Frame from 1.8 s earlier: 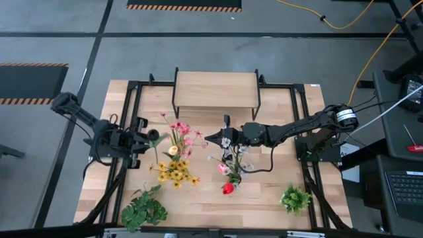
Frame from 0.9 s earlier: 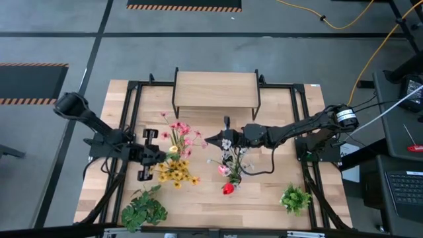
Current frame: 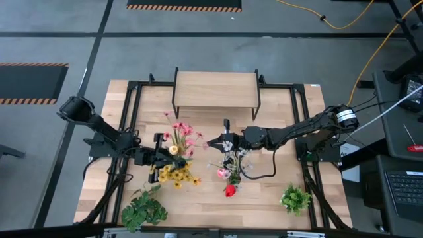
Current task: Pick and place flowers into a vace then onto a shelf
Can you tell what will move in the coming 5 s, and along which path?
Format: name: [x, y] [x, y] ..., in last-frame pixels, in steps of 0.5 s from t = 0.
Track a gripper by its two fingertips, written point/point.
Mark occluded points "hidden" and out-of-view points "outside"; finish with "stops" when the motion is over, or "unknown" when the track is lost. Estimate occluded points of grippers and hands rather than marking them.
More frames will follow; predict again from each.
robot's left gripper: [176, 163]/[176, 163] [178, 162]/[178, 162] [180, 162]/[179, 163] [181, 156]/[180, 164] [175, 157]/[175, 166] [171, 149]/[172, 158] [161, 139]/[163, 148] [156, 138]/[157, 140] [153, 134]/[153, 134] [153, 142]/[153, 142] [157, 162]/[157, 162]

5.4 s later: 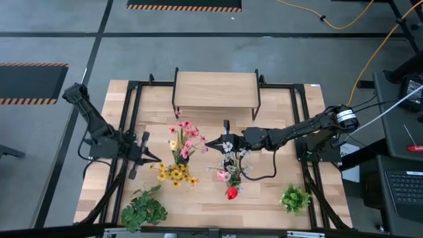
black tulip: [182, 165] [182, 165] [182, 165] [182, 165] [182, 165] [182, 165] [183, 167] [183, 168] [185, 168] [189, 166] [178, 150]
clear glass vase: [181, 170] [181, 170] [181, 170] [181, 170] [181, 170] [181, 170] [181, 171] [181, 171] [181, 171] [182, 169] [177, 156]
robot's left gripper: [162, 161]/[162, 161] [163, 159]/[161, 166] [164, 156]/[159, 171] [166, 157]/[162, 172] [169, 158]/[165, 173] [174, 163]/[171, 178] [180, 163]/[177, 178] [184, 165]/[181, 179] [185, 167]/[183, 177] [184, 163]/[183, 172] [179, 150]/[178, 159]
robot's right gripper: [205, 146]/[205, 145] [206, 146]/[206, 146] [206, 151]/[206, 151] [206, 150]/[206, 150] [207, 135]/[207, 135] [217, 129]/[217, 128] [217, 129]/[217, 129] [218, 130]/[218, 130] [218, 130]/[218, 130] [218, 131]/[218, 130] [224, 123]/[224, 123]

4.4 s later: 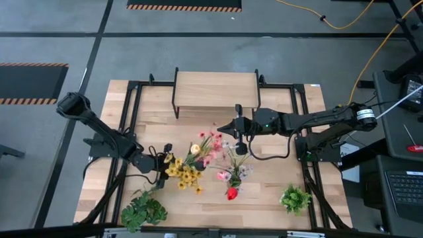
black tulip: [191, 169] [180, 154] [176, 133] [185, 105] [192, 82] [194, 68] [201, 61] stops
clear glass vase: [182, 172] [178, 158] [180, 139] [187, 112] [191, 92] [194, 82] [198, 79] stops
robot's left gripper: [184, 166]/[183, 174] [180, 153]/[179, 163] [183, 133]/[183, 143] [189, 107]/[191, 116] [194, 85]/[197, 92] [196, 76]/[199, 83] [200, 71]/[203, 77] [200, 72]/[203, 78] [199, 72]/[203, 79] [199, 72]/[203, 80] [195, 71]/[199, 80]
robot's right gripper: [218, 130]/[218, 130] [222, 126]/[222, 126] [228, 113]/[228, 112] [230, 105]/[230, 105] [230, 105]/[230, 105] [230, 107]/[230, 107] stops

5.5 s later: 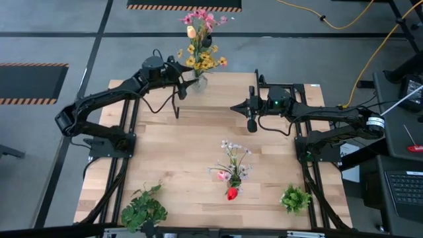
robot's left gripper: [193, 69]/[197, 80] [185, 83]/[186, 88] [190, 119]/[190, 119] [195, 134]/[195, 134] stops
robot's right gripper: [231, 109]/[231, 109] [236, 109]/[236, 108] [249, 133]/[249, 133] [257, 148]/[257, 148] [260, 158]/[260, 158] [261, 161]/[259, 157] [257, 167]/[251, 154] [256, 176]/[248, 162] [247, 184]/[239, 170] [241, 189]/[233, 176] [237, 192]/[229, 179]

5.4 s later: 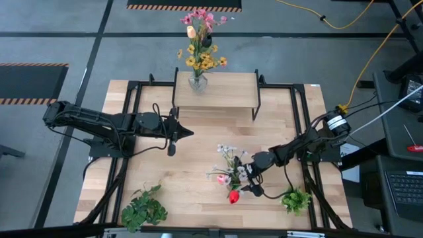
red vase: [234, 181] [234, 180] [234, 179] [237, 171] [238, 147] [240, 122] [241, 98] [240, 83] [239, 80] stops
robot's right gripper: [235, 194]/[227, 180] [233, 192]/[227, 182] [234, 190]/[229, 180] [237, 179]/[231, 168] [236, 157]/[232, 146] [229, 123]/[230, 112] [234, 95]/[238, 87] [231, 84]/[235, 76] [233, 81]/[238, 74] stops

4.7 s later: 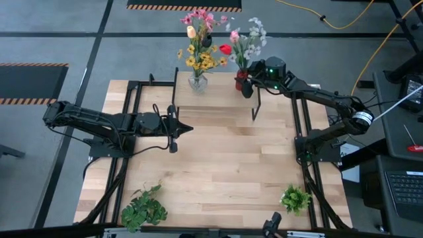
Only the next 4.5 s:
robot's left gripper: [193, 128]/[193, 129] [193, 128]/[193, 129] [193, 128]/[193, 129] [193, 128]/[193, 129] [193, 128]/[193, 129] [192, 124]/[192, 124] [184, 123]/[184, 123] [174, 122]/[174, 122] [168, 120]/[168, 120] [166, 117]/[166, 117]
robot's right gripper: [235, 78]/[240, 71] [235, 78]/[241, 71] [236, 79]/[241, 72] [235, 81]/[242, 73] [241, 78]/[248, 70] [253, 81]/[260, 73] [254, 99]/[254, 99] [246, 118]/[246, 118] [245, 117]/[245, 117] [258, 121]/[258, 121]

